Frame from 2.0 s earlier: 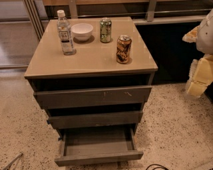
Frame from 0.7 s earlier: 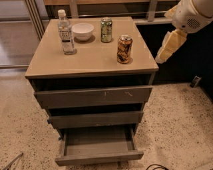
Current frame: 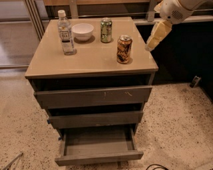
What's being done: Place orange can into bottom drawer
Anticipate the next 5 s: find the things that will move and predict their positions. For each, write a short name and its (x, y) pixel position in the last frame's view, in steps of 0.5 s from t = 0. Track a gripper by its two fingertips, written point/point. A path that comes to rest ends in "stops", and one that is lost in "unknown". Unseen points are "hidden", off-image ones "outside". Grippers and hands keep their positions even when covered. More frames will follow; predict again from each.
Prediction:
orange can: (124, 49) (124, 49) (124, 49) (124, 49) (124, 49) (124, 50) (123, 50) (126, 50) (129, 52) (133, 63) (133, 75)
robot gripper: (147, 49)/(154, 9) (139, 53)/(146, 17) (127, 54)/(135, 23) (119, 55)/(128, 29) (115, 56)/(124, 33) (115, 51)/(118, 40) (116, 49)/(117, 42) (119, 51)/(120, 42) (122, 53)/(124, 43) (126, 64)/(127, 51) (125, 77)/(126, 65)

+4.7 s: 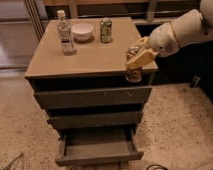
orange can: (134, 65) (132, 81) (130, 94) (128, 107) (125, 120) (122, 125) (119, 130) (116, 135) (112, 140) (109, 146) (109, 145)
robot gripper: (126, 65)/(128, 53) (124, 82)/(125, 70) (122, 97)/(123, 85) (121, 110)/(121, 98) (119, 123)/(119, 112) (116, 129)/(116, 118) (114, 135)/(113, 124) (111, 140)/(110, 129) (107, 145)/(106, 135) (105, 150)/(104, 140) (104, 150)/(104, 140)

